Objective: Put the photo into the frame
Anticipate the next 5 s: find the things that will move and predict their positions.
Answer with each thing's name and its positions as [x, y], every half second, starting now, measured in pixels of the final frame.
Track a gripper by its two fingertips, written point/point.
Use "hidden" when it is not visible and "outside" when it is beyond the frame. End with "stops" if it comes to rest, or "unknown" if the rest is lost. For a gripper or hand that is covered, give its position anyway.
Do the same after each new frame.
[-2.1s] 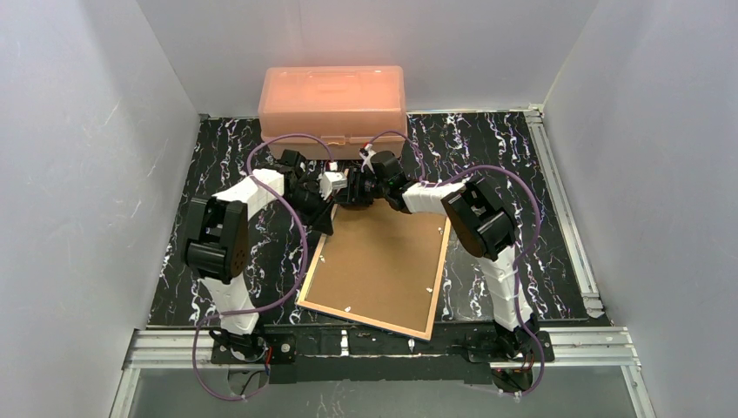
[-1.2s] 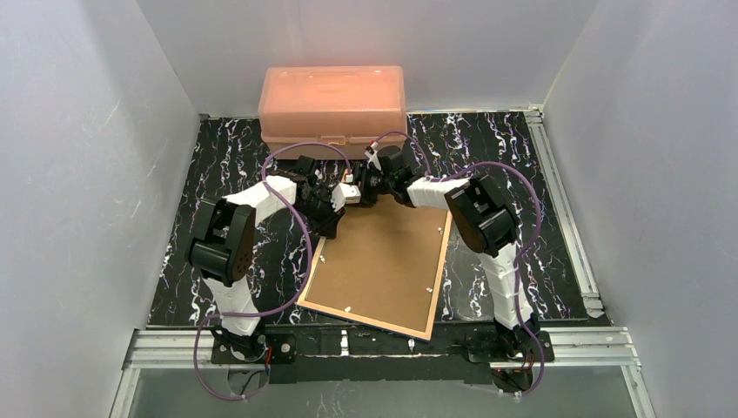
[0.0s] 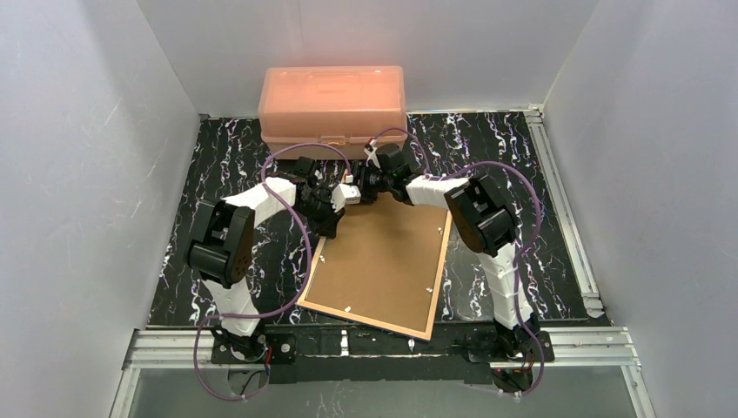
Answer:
robot's left gripper: [333, 234]/[334, 236] [333, 234]/[334, 236] [333, 234]/[334, 236] [332, 234]/[333, 236] [332, 234]/[332, 236] [331, 233]/[332, 235] [334, 219]/[336, 222] stops

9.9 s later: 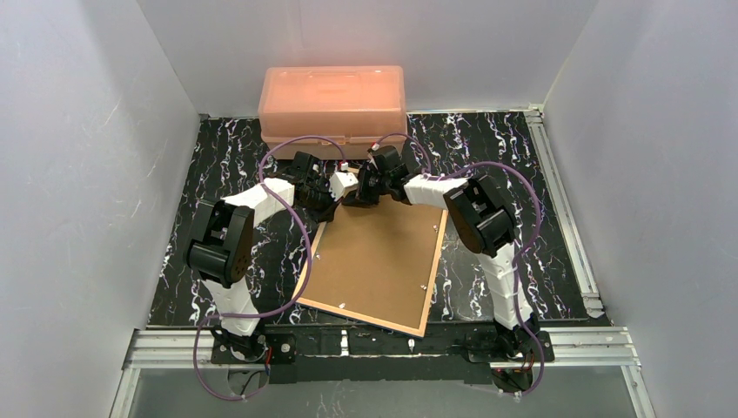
blue wooden picture frame: [377, 247] [377, 247] [377, 247] [377, 247] [379, 248] [385, 247] [386, 247] [385, 247] [378, 249] [356, 253] [353, 253]
robot's left gripper: [331, 218]/[331, 219] [331, 218]/[331, 219] [330, 218]/[331, 219] [307, 214]/[308, 215] [314, 240]/[314, 241] [320, 264]/[320, 265] [319, 281]/[318, 282] [319, 200]/[320, 201] [316, 195]/[317, 197] [300, 208]/[302, 209] [297, 212]/[298, 212]
robot's right gripper: [344, 202]/[344, 202] [340, 199]/[340, 199] [339, 200]/[339, 200] [364, 172]/[370, 175] [436, 185]/[454, 193] [416, 186]/[434, 192] [367, 202]/[383, 203] [413, 163]/[433, 169] [389, 177]/[406, 181] [357, 184]/[374, 183] [360, 201]/[379, 200]

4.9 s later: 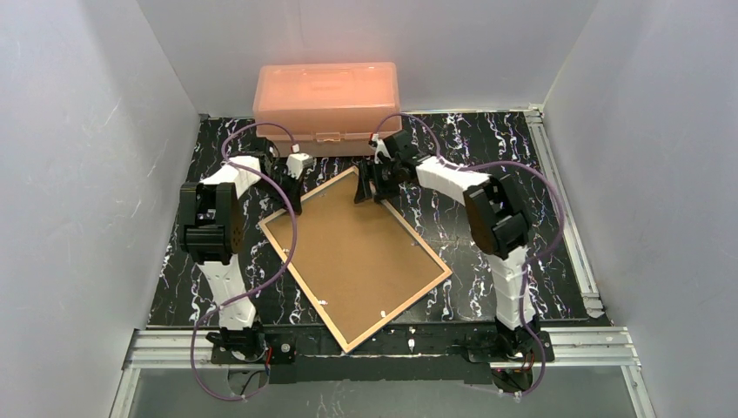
blue wooden picture frame: [353, 253] [353, 253] [353, 253] [354, 253] [356, 253] [362, 255] [369, 256] stops
robot's left gripper: [298, 212]/[300, 212] [283, 217]/[285, 218] [279, 208]/[282, 208] [278, 211]/[279, 211] [277, 221]/[278, 222] [281, 263]/[283, 264] [285, 250]/[289, 251] stops
robot's right gripper: [356, 200]/[374, 199] [401, 237]/[421, 241] [405, 276]/[424, 284] [416, 277]/[435, 286] [416, 271]/[437, 279] [421, 226]/[439, 231] [347, 222]/[356, 223] [315, 232]/[318, 233] [308, 238]/[308, 238] [305, 237]/[305, 237] [302, 235]/[303, 235]

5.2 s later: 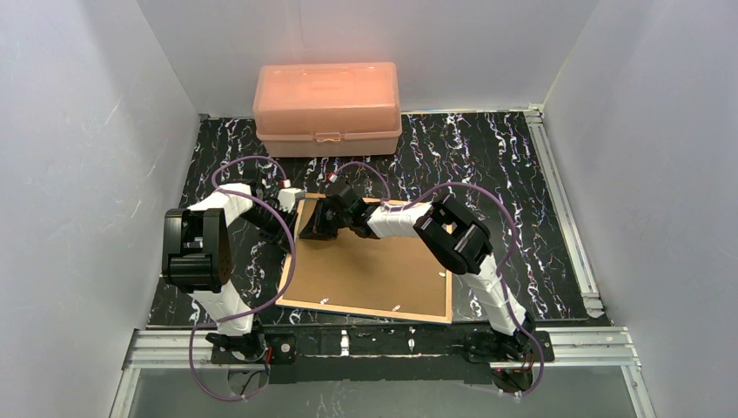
blue wooden picture frame: [369, 256] [369, 256] [369, 256] [370, 256] [370, 256] [370, 256] [370, 256] [370, 256] [370, 256] [376, 249] [380, 242]
robot's left gripper: [291, 251]/[295, 252] [291, 251]/[295, 252] [291, 251]/[295, 252] [286, 242]/[292, 244] [249, 191]/[277, 206] [240, 193]/[269, 207] [244, 204]/[272, 219] [247, 206]/[275, 220] [255, 219]/[278, 241] [267, 236]/[279, 268] [288, 256]/[287, 292]
robot's right gripper: [301, 235]/[302, 235] [301, 235]/[301, 235] [300, 233]/[301, 233] [302, 228]/[315, 228] [357, 218]/[382, 204] [350, 303]/[360, 273] [350, 315]/[354, 294] [352, 319]/[355, 302] [350, 307]/[350, 307] [353, 299]/[353, 299] [352, 283]/[352, 282]

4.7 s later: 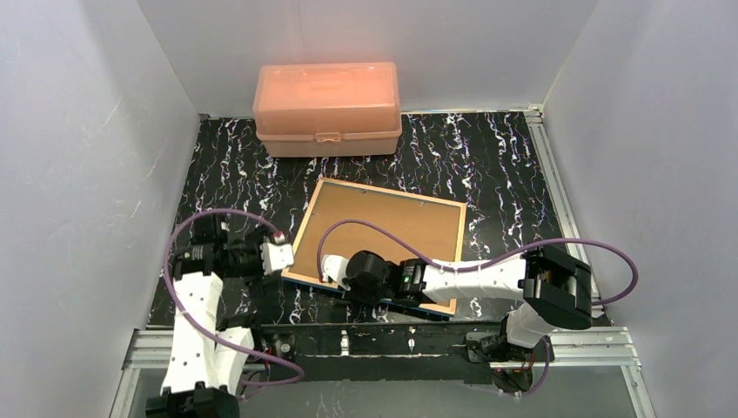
blue wooden picture frame: [381, 244] [380, 241] [379, 239] [377, 231] [371, 233] [366, 230] [364, 221] [368, 201] [373, 183] [387, 180] [387, 180]
robot's left gripper: [275, 245]/[282, 282] [295, 251]/[292, 283] [303, 240]/[299, 261] [304, 231]/[303, 236] [297, 234]/[296, 240] [293, 231]/[293, 238] [289, 217]/[289, 238] [263, 177]/[284, 214] [237, 161]/[265, 182] [244, 173]/[270, 191] [251, 182]/[274, 199]
robot's right gripper: [355, 289]/[356, 289] [350, 281]/[350, 281] [341, 274]/[341, 274] [339, 272]/[345, 255] [348, 272]/[358, 236] [350, 260]/[355, 227] [347, 246]/[350, 224] [330, 222]/[336, 202] [351, 167]/[362, 159] [371, 152]/[378, 153] [365, 143]/[368, 144]

